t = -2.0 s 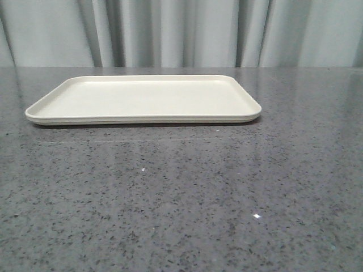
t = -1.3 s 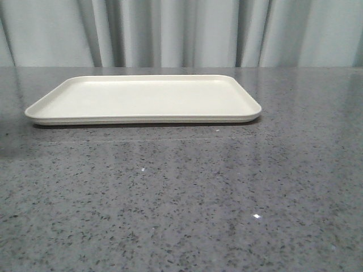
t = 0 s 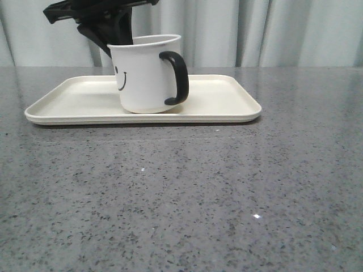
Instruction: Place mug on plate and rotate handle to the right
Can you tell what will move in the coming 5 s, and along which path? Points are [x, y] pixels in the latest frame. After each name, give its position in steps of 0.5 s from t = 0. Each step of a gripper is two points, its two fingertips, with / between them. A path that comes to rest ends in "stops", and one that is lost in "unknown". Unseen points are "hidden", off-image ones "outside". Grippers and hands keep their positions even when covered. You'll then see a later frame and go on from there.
left black gripper: [117, 62]/[122, 60] [116, 65]/[121, 63] [111, 67]/[132, 63] [98, 42]/[133, 37] [68, 9]/[101, 5] [0, 22]/[11, 15] outside outside outside outside outside

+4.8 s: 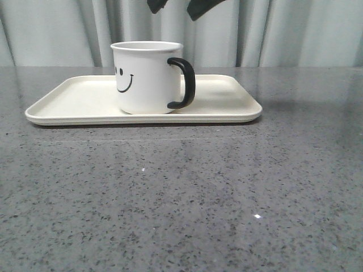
white smiley mug with black handle: [151, 78] [151, 78] [151, 78] [153, 77] [149, 45] [143, 45] [140, 56] [141, 66] [141, 72] [142, 75] [139, 76]
right black gripper: [154, 12]/[192, 19] [157, 32]/[190, 37] [160, 51]/[187, 54] [167, 55]/[176, 56] [161, 21]/[166, 22] [147, 17]/[152, 16] [140, 29]/[146, 27] [139, 40]/[146, 38] [139, 46]/[145, 43] [139, 48]/[147, 46] [139, 28]/[154, 26]

